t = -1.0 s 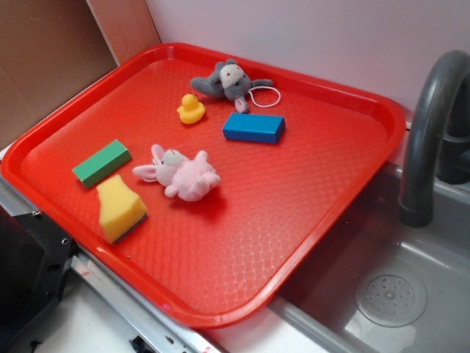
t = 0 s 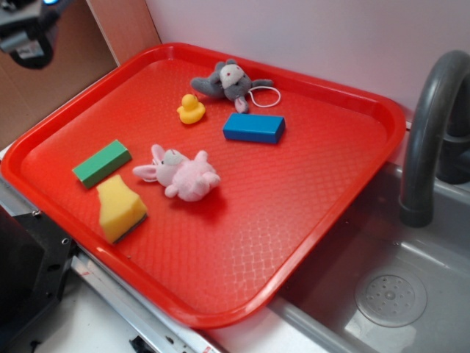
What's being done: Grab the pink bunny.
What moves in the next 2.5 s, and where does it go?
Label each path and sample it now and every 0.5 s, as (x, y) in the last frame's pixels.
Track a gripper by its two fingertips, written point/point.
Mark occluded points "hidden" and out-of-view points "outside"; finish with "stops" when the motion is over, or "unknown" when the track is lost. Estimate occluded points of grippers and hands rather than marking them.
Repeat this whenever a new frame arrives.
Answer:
pink plush bunny: (181, 174) (181, 174) (181, 174) (183, 172) (157, 136) (99, 61)
black robot gripper: (34, 65)/(53, 31) (89, 121)/(118, 80) (144, 177)/(184, 130) (179, 204)/(209, 163) (169, 170)/(186, 128) (140, 76)/(146, 38)

